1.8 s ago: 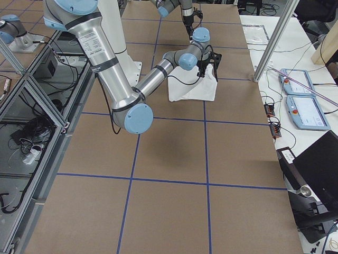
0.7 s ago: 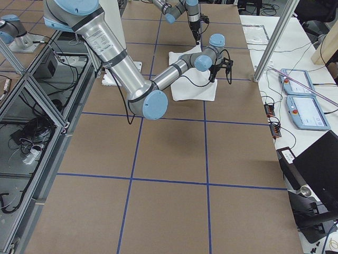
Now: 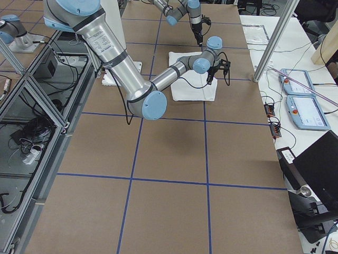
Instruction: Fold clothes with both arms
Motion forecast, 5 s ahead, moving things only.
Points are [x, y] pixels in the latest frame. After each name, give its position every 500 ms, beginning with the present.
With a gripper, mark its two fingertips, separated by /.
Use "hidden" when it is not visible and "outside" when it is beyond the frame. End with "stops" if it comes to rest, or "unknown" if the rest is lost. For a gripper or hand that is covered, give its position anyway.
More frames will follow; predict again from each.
white shirt: [192, 77] [192, 77] [192, 77] [192, 77] [192, 77] [190, 83] [188, 89] [169, 97] [165, 99] stops
robot's left gripper: [199, 46]/[200, 47] [199, 42]/[202, 45] [198, 40]/[201, 43] [198, 39]/[201, 42] [198, 39]/[201, 42] [198, 39]/[201, 42] [199, 39]/[202, 42] [200, 39]/[203, 42] [199, 40]/[202, 43] [188, 47]/[191, 51] [170, 57]/[174, 61]
robot's right gripper: [211, 81]/[210, 84] [205, 81]/[202, 92] [187, 90]/[184, 100] [179, 92]/[177, 101] [177, 95]/[176, 99] [179, 99]/[179, 99] [168, 108]/[168, 108] [138, 102]/[138, 102] [129, 96]/[128, 99] [157, 80]/[153, 91] [172, 77]/[168, 90]

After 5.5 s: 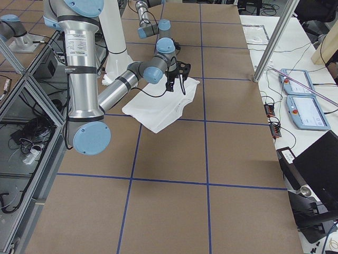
white shirt: [163, 100] [163, 100] [163, 100] [163, 100] [166, 97] [175, 90] [184, 83] [191, 79] [195, 79] [198, 79] [201, 78]
robot's left gripper: [165, 66]/[169, 70] [165, 67]/[169, 72] [165, 67]/[169, 71] [164, 68]/[168, 71] [164, 70]/[165, 71] [172, 65]/[172, 65] [194, 56]/[194, 57] [215, 60]/[215, 60] [226, 60]/[226, 60] [229, 55]/[231, 58] [222, 48]/[225, 52]
robot's right gripper: [177, 79]/[172, 91] [177, 78]/[172, 91] [177, 79]/[172, 91] [177, 79]/[173, 91] [177, 79]/[173, 91] [178, 79]/[173, 91] [181, 75]/[176, 88] [183, 74]/[179, 87] [184, 76]/[179, 88] [186, 77]/[182, 89] [195, 76]/[192, 87]

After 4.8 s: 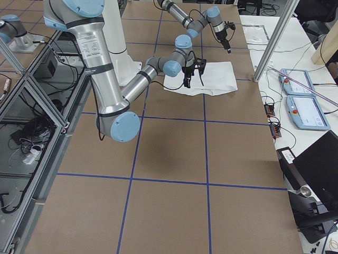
robot's left gripper: [228, 51]/[231, 54] [213, 43]/[216, 46] [202, 37]/[204, 40] [200, 36]/[201, 39] stops
robot's right gripper: [191, 76]/[187, 88] [203, 75]/[201, 85] [209, 74]/[209, 81] [213, 79]/[213, 86] [216, 82]/[216, 89] [217, 85]/[218, 91] [220, 87]/[221, 93] [224, 92]/[226, 98] [226, 90]/[229, 96] [217, 78]/[219, 84] [194, 72]/[196, 79]

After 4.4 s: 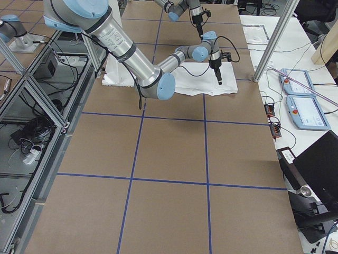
robot's right gripper: [220, 81]/[222, 87] [200, 73]/[202, 80] [176, 70]/[179, 77] [170, 74]/[173, 80] [170, 78]/[173, 83] [170, 80]/[172, 85] [169, 82]/[172, 87] [169, 82]/[172, 88] [171, 84]/[174, 89] [173, 89]/[177, 95] [177, 91]/[180, 96]

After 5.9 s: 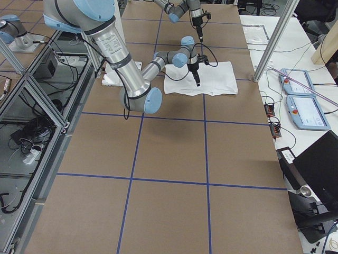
robot's left gripper: [200, 39]/[201, 42] [200, 40]/[201, 42] [200, 40]/[201, 42] [200, 40]/[201, 42] [188, 47]/[190, 48] [168, 56]/[171, 59] [164, 59]/[168, 63] [165, 60]/[169, 64] [166, 62]/[169, 65] stops
robot's right gripper: [195, 78]/[198, 85] [198, 85]/[201, 92] [203, 93]/[206, 100] [202, 89]/[205, 97] [195, 80]/[197, 90] [188, 76]/[189, 87] stops

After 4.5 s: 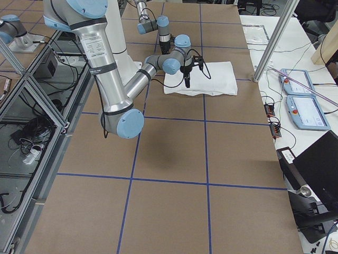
robot's right gripper: [187, 77]/[188, 87] [188, 77]/[188, 88] [188, 77]/[188, 88] [188, 78]/[189, 88] [188, 78]/[189, 88] [188, 78]/[188, 88] [184, 75]/[182, 85] [175, 73]/[170, 82] [169, 78]/[163, 85] [168, 83]/[162, 90] [169, 85]/[163, 92]

